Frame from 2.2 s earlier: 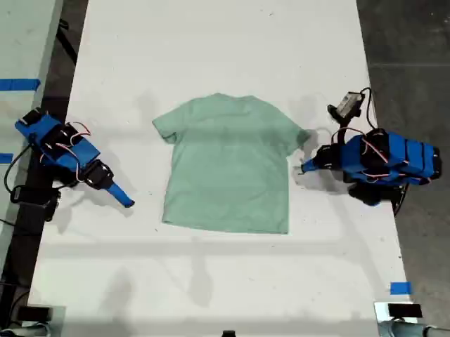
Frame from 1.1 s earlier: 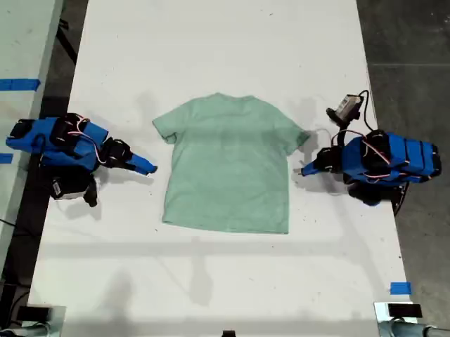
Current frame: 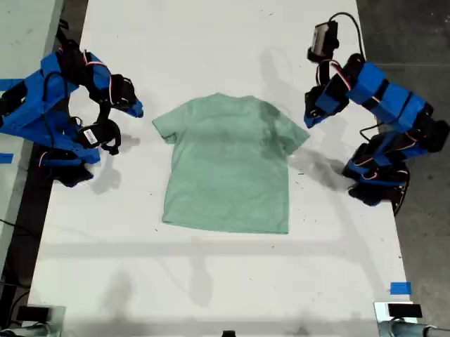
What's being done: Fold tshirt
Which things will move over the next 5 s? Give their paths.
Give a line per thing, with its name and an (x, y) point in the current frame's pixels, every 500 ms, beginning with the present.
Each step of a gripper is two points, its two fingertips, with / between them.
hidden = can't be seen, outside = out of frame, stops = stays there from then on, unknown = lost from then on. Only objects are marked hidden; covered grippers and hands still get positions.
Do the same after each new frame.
green t-shirt: (229, 161) (229, 161) (230, 162) (231, 162) (231, 163) (231, 163) (231, 164) (231, 164) (231, 164) (226, 161) (218, 156)
robot's left gripper: (138, 113)/(138, 113) (140, 109)/(142, 109) (143, 109)/(145, 109) (145, 112)/(146, 112) (145, 113)/(146, 113) (146, 113)/(151, 113) (147, 112)/(160, 112) (148, 108)/(165, 108) (163, 108)/(180, 109) (173, 114)/(184, 115) (162, 107)/(162, 107)
robot's right gripper: (312, 121)/(312, 121) (312, 119)/(293, 122) (316, 134)/(295, 137) (314, 130)/(312, 131) (285, 115)/(284, 115) (254, 137)/(244, 141) (264, 105)/(247, 110) (296, 104)/(283, 108) (306, 109)/(293, 112) (315, 114)/(303, 117) (319, 118)/(307, 120)

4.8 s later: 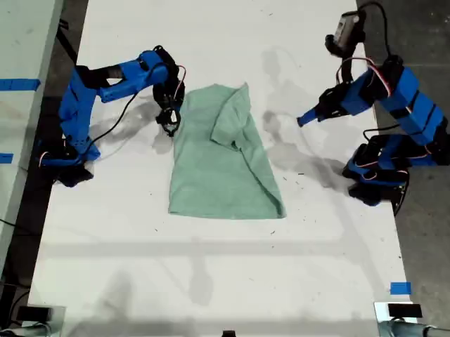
green t-shirt: (220, 158) (216, 154) (211, 150) (210, 150) stops
robot's left gripper: (169, 112)/(170, 112) (171, 94)/(172, 94) (206, 99)/(207, 99) (214, 95)/(225, 96) (177, 130)/(190, 132) (152, 157)/(166, 158) stops
robot's right gripper: (318, 117)/(306, 119) (320, 120)/(308, 122) (317, 121)/(305, 123) (313, 125)/(301, 127) (295, 143)/(278, 150) (272, 156)/(254, 165) (265, 166)/(248, 175) (266, 171)/(250, 179) (266, 172)/(264, 173) (262, 167)/(261, 168) (243, 170)/(243, 170)

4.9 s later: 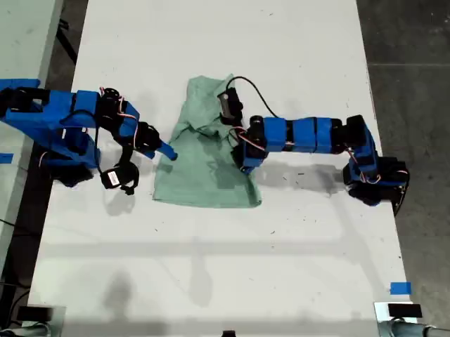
green t-shirt: (208, 148) (207, 147) (206, 147) (206, 147) (206, 147) (200, 147) (195, 148) stops
robot's left gripper: (153, 156)/(168, 157) (155, 156)/(170, 157) (149, 159)/(164, 159) (143, 166)/(158, 167) (152, 166)/(167, 168) (153, 165)/(156, 165) (150, 160)/(150, 160) (178, 167)/(179, 168) (169, 161)/(187, 165) (147, 162)/(163, 163) (133, 174)/(150, 175)
robot's right gripper: (247, 169)/(247, 169) (226, 169)/(224, 169) (243, 156)/(228, 160) (255, 155)/(240, 159) (258, 157)/(244, 162) (262, 161)/(249, 166) (261, 162)/(247, 166) (261, 165)/(248, 170) (261, 167)/(248, 171) stops

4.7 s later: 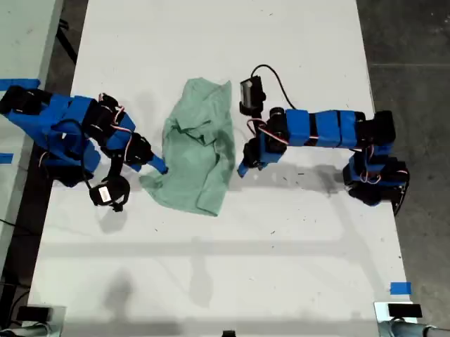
robot's left gripper: (139, 169)/(156, 171) (135, 173)/(151, 175) (142, 181)/(148, 182) (134, 178)/(134, 178) (137, 175)/(138, 175) (173, 194)/(185, 200) (158, 178)/(173, 184) (140, 173)/(154, 176) (142, 177)/(155, 180) (147, 186)/(160, 191) (157, 198)/(158, 198)
robot's right gripper: (259, 167)/(246, 171) (259, 170)/(246, 175) (259, 170)/(245, 175) (258, 172)/(245, 177) (259, 173)/(246, 178) (260, 175)/(247, 180) (261, 174)/(246, 178) (239, 188)/(222, 193) (221, 201)/(205, 205) (219, 207)/(206, 211) (218, 211)/(217, 211)

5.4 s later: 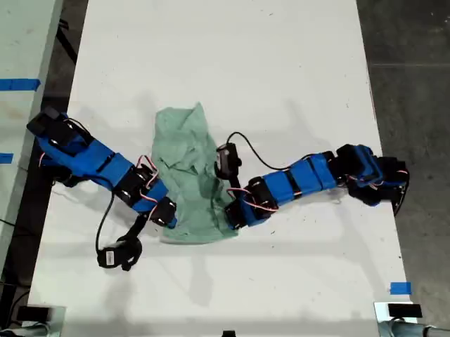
green t-shirt: (191, 177) (190, 164) (185, 152) (180, 147) (180, 147) (180, 147) (180, 147) (180, 147) (180, 147) (181, 147) (189, 131)
robot's left gripper: (170, 227)/(170, 227) (179, 200)/(179, 200) (164, 132)/(164, 132) (118, 74)/(126, 64) (133, 101)/(136, 96) (152, 153)/(152, 153) (152, 157)/(153, 156) (152, 156)/(154, 156) (151, 160)/(151, 160) stops
robot's right gripper: (233, 225)/(232, 226) (212, 182)/(211, 183) (197, 129)/(196, 130) (230, 93)/(210, 94) (291, 100)/(277, 100) (311, 160)/(311, 160) (258, 157)/(258, 157) (203, 172)/(203, 172) (191, 161)/(191, 161) (189, 137)/(189, 137) (198, 99)/(198, 99)

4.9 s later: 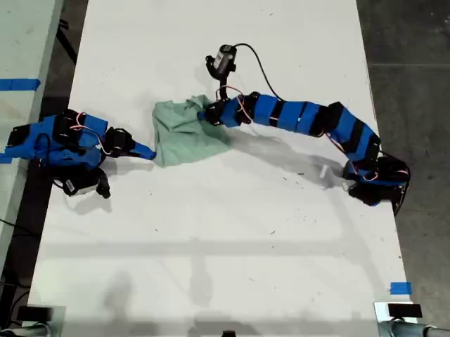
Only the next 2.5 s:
robot's right gripper: (197, 109)/(197, 109) (199, 114)/(199, 114) (253, 159)/(253, 159) (290, 179)/(290, 179) (307, 182)/(306, 182) (305, 177)/(305, 178)

